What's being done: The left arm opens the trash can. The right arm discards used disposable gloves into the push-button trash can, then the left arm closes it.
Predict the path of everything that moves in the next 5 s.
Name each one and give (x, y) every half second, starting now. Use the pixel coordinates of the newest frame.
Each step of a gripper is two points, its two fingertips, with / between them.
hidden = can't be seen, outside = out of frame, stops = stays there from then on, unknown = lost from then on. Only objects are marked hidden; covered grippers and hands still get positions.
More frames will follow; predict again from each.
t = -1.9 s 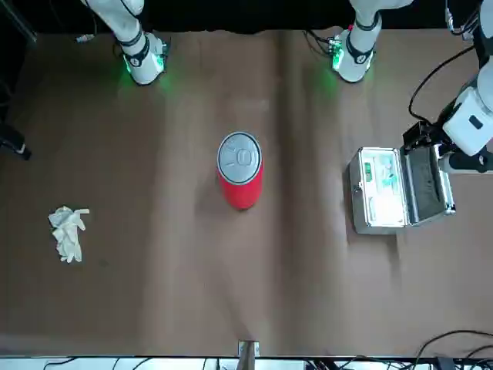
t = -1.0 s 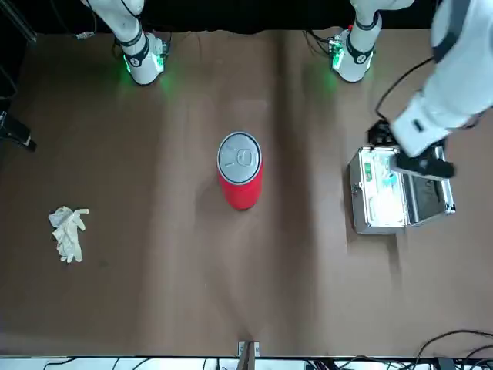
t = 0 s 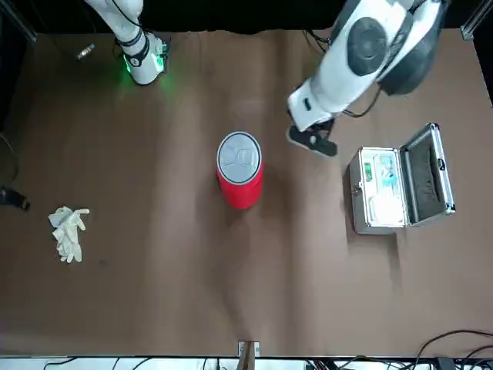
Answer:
white disposable gloves: (68, 233) (68, 233) (68, 233) (68, 233) (68, 233) (69, 236) (70, 239) (69, 242) (62, 244) (60, 248) (65, 249)
left gripper: (29, 203)/(27, 210) (57, 228)/(56, 235) (66, 224)/(65, 232) (72, 218)/(71, 226) (76, 217)/(75, 226) (76, 220)/(75, 227) (75, 223)/(74, 229) (73, 226)/(72, 231) (62, 228)/(62, 233) (60, 231)/(59, 236) (65, 234)/(65, 239)
right gripper: (292, 130)/(296, 133) (251, 136)/(255, 138) (230, 144)/(234, 147) (223, 152)/(227, 154) (222, 155)/(226, 157) (222, 156)/(226, 158) stops

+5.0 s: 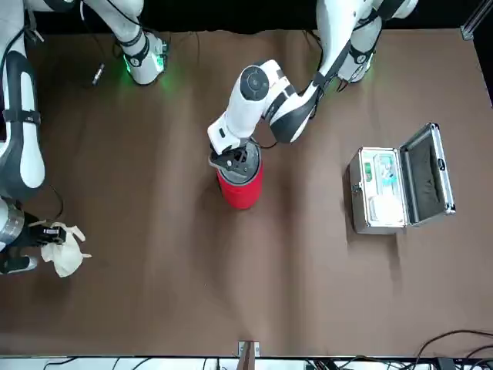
white disposable gloves: (65, 249) (69, 246) (94, 233) (144, 211) (196, 179) (219, 164) (228, 161) (233, 162) (234, 165) (233, 167) (231, 168)
left gripper: (65, 234)/(65, 239) (69, 228)/(69, 233) (92, 212)/(92, 218) (141, 189)/(142, 194) (193, 156)/(194, 161) (217, 138)/(219, 142) (229, 134)/(230, 139) (234, 140)/(235, 145) (233, 148)/(234, 152) (231, 153)/(232, 157) (230, 155)/(231, 160)
right gripper: (223, 159)/(227, 161) (224, 149)/(228, 152) (240, 136)/(244, 139) (289, 126)/(293, 128) (342, 136)/(346, 138) (362, 150)/(366, 151) (378, 150)/(382, 152) (385, 151)/(389, 153) stops

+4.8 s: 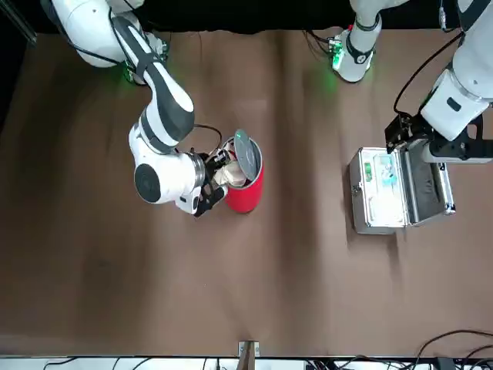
white disposable gloves: (230, 167) (231, 168) (231, 169) (232, 171) (240, 179) stops
left gripper: (229, 154)/(230, 159) (231, 155)/(232, 161) (232, 156)/(233, 162) (234, 157)/(235, 164) (230, 159)/(231, 166) (184, 169)/(184, 176) (132, 181)/(131, 188) (79, 193)/(78, 200) (46, 170)/(44, 177) (48, 154)/(45, 161) (56, 146)/(53, 153)
right gripper: (387, 152)/(391, 153) (386, 152)/(390, 153) (386, 152)/(390, 153) (386, 152)/(390, 153) (383, 151)/(387, 153) (345, 146)/(349, 147) (301, 139)/(304, 141) (256, 133)/(260, 135) (249, 142)/(253, 144) (241, 148)/(245, 151) (237, 150)/(241, 152)

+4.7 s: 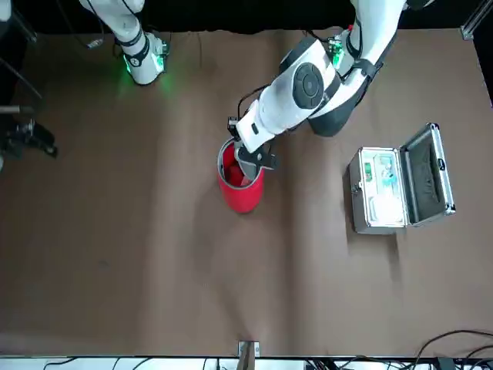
left gripper: (57, 150)/(54, 156) (55, 143)/(51, 149) (52, 136)/(49, 142) (50, 130)/(47, 136) (49, 130)/(46, 136) (50, 130)/(47, 136) (52, 130)/(49, 136) (49, 131)/(46, 137) (48, 133)/(44, 139) stops
right gripper: (238, 150)/(242, 152) (237, 150)/(241, 152) (236, 151)/(240, 153) (235, 151)/(239, 154) (236, 154)/(240, 156) (234, 156)/(237, 159) (228, 158)/(232, 160) (227, 160)/(231, 163) stops

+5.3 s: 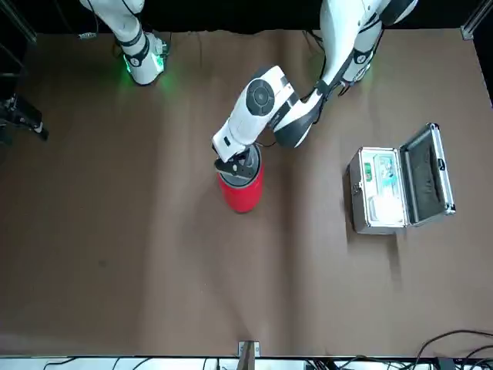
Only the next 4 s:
right gripper: (226, 164)/(230, 166) (226, 164)/(230, 167) (226, 165)/(230, 167) (233, 164)/(237, 167) (245, 165)/(249, 167) (277, 166)/(281, 168) (328, 165)/(332, 167) (360, 156)/(364, 158) (380, 146)/(384, 148)

